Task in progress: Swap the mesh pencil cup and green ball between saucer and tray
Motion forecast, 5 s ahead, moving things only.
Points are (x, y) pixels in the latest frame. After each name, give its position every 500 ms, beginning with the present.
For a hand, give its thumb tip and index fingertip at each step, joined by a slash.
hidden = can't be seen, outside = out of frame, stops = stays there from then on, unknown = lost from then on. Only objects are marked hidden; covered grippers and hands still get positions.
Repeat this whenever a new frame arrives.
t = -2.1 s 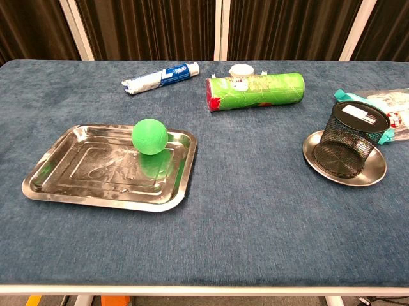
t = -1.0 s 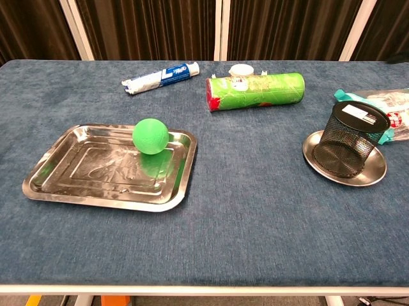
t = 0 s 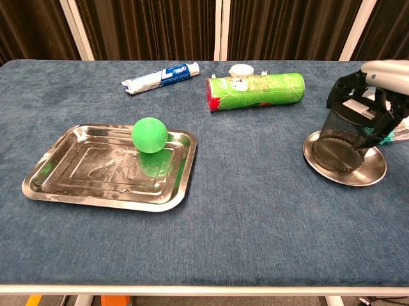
black mesh pencil cup: (350, 133) (318, 102) (253, 109) (234, 120) stops
green ball: (150, 135) (150, 135) (150, 136) (150, 136) (150, 136) (150, 136) (150, 136) (147, 138) (141, 141) (150, 142) (205, 160)
left hand: outside outside outside outside outside (87, 149)/(118, 85) (128, 160)/(163, 106) (142, 167)/(172, 126) (147, 162)/(164, 137) (159, 165)/(176, 142) (211, 189)/(235, 162)
right hand: (353, 147)/(328, 106) (325, 114)/(300, 72) (257, 120)/(232, 75) (256, 118)/(224, 49) (293, 91)/(265, 11) outside outside outside outside outside outside

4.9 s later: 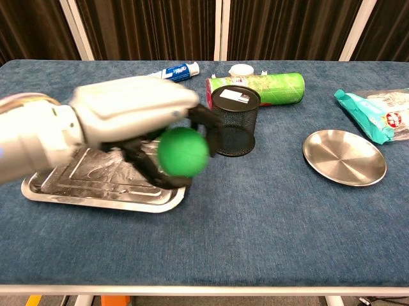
black mesh pencil cup: (234, 120) (234, 120) (234, 120) (234, 120) (234, 120) (234, 120) (234, 120) (234, 120) (233, 121) (234, 118) (192, 94)
green ball: (183, 152) (267, 181) (276, 183) (272, 186) stops
left hand: (189, 182)/(214, 153) (271, 209)/(293, 186) (279, 209)/(303, 185) (272, 211)/(306, 178) (263, 208)/(306, 168) (214, 121)/(248, 68) (204, 115)/(240, 60) (217, 125)/(256, 74) (223, 134)/(260, 91) (227, 131)/(260, 94) (184, 108)/(214, 69)

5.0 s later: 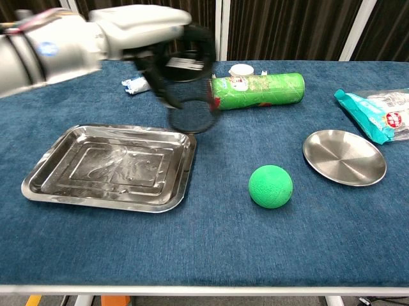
black mesh pencil cup: (189, 92) (117, 120) (110, 136) (118, 136) stops
green ball: (270, 187) (270, 187) (270, 187) (270, 187) (270, 187) (270, 187) (270, 187) (270, 187) (272, 186) (275, 185) (300, 138)
left hand: (180, 106)/(210, 67) (110, 137)/(140, 90) (98, 151)/(132, 94) (69, 140)/(104, 65) (22, 126)/(54, 44) outside outside outside outside outside outside
right hand: outside outside outside outside outside (329, 177)/(277, 92) (283, 216)/(228, 141) (277, 222)/(236, 173) (270, 214)/(246, 185) (271, 213)/(251, 185) (292, 165)/(273, 136)

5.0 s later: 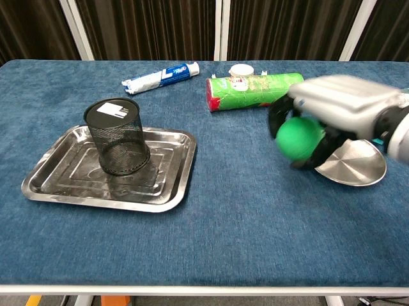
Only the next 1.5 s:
green ball: (300, 138) (364, 141) (352, 144) (343, 131)
right hand: (292, 165)/(273, 136) (353, 164)/(338, 138) (357, 168)/(336, 124) (369, 160)/(339, 86)

